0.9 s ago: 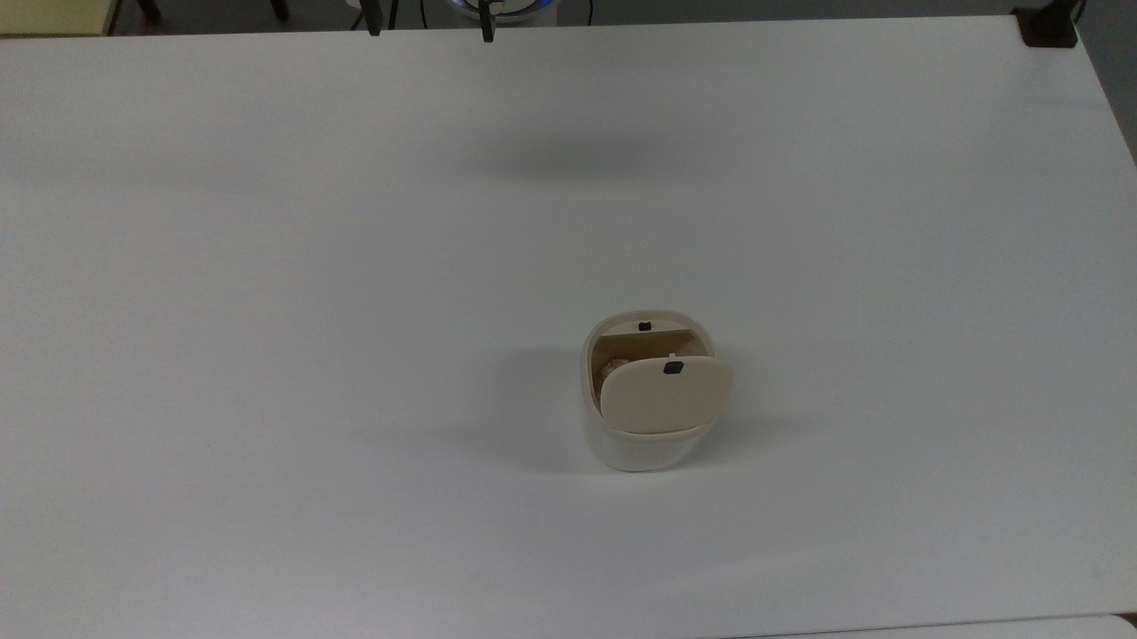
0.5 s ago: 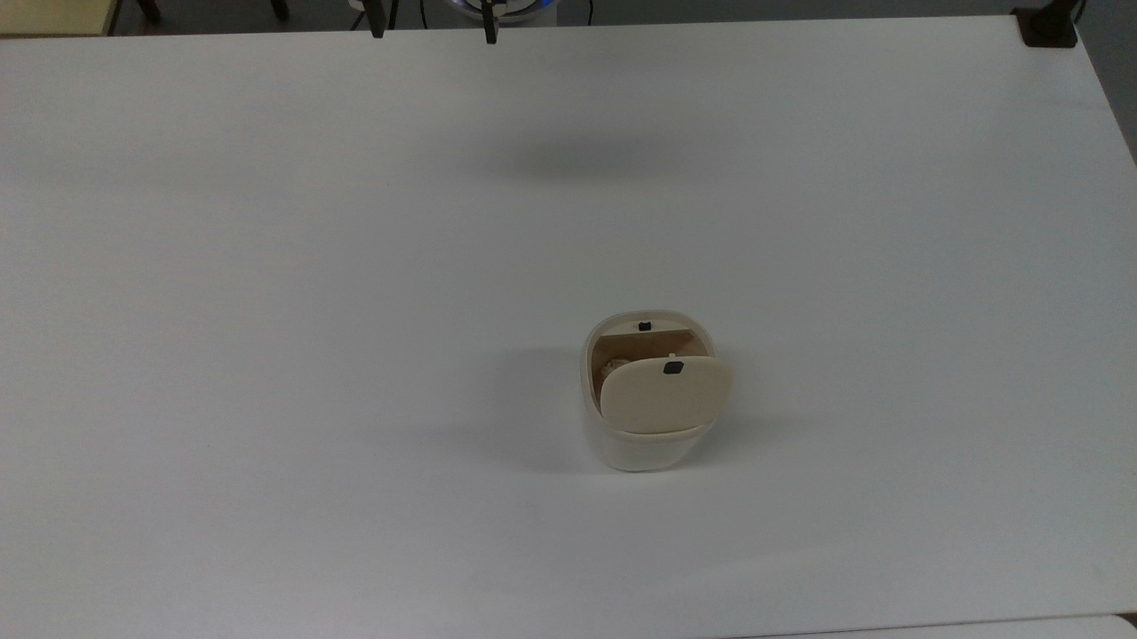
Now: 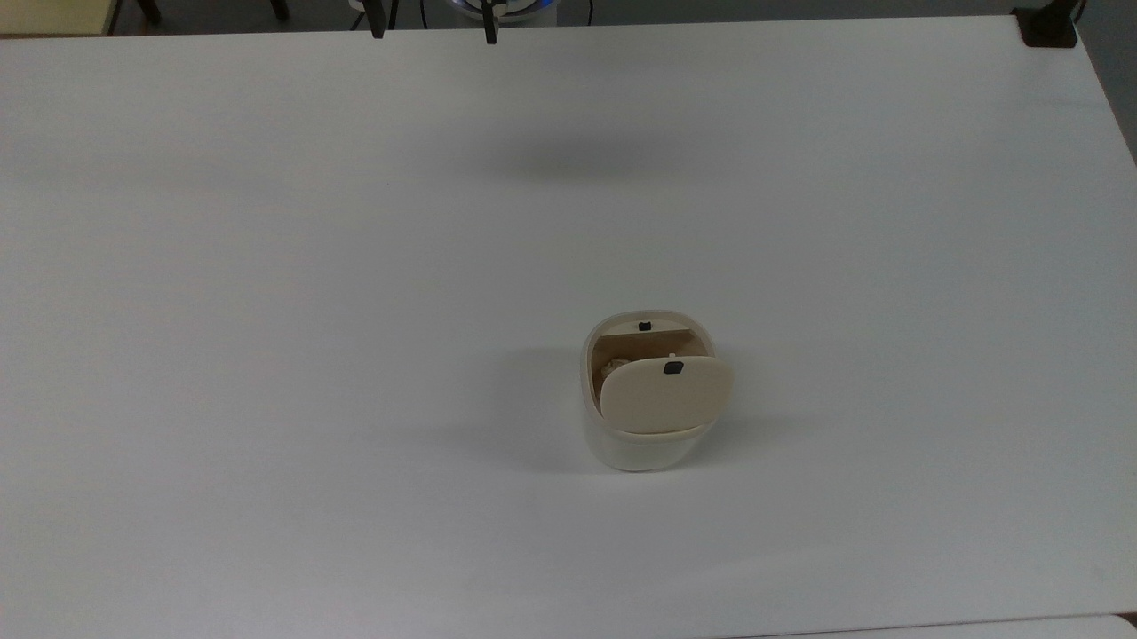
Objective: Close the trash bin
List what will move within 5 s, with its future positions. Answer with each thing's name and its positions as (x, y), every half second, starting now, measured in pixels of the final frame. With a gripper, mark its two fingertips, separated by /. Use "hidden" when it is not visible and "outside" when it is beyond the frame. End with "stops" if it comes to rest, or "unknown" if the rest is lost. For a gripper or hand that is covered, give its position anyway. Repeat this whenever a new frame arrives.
gripper: (388, 39)/(489, 44) (388, 39)/(490, 44) (396, 56)/(498, 60) (471, 133)/(554, 147) (590, 236)/(596, 239) (644, 314)/(645, 314) (689, 359)/(689, 360) (673, 381)/(673, 381) (661, 385)/(662, 386) (660, 381)/(661, 382) (670, 374)/(671, 375)

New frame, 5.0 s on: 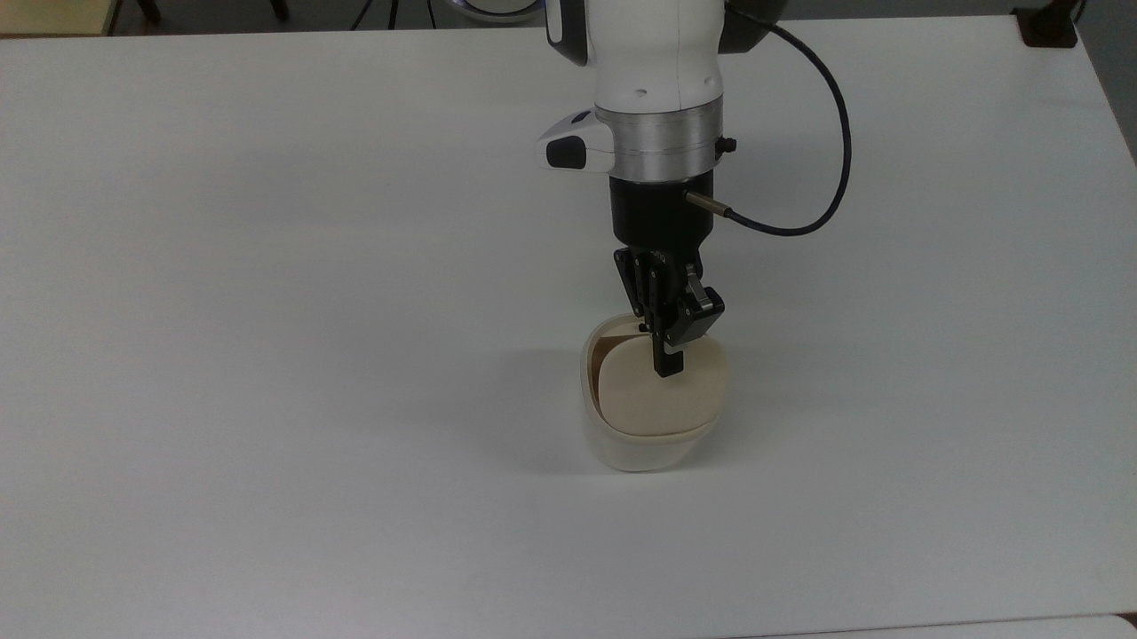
gripper: (670, 375)/(671, 375) (661, 373)/(661, 373) (671, 359)/(671, 359) (667, 357)/(668, 357) (667, 353)/(667, 354) (623, 287)/(624, 287) (548, 143)/(549, 143) (477, 33)/(484, 35) (401, 17)/(483, 20) (347, 28)/(450, 37) (342, 30)/(447, 39)

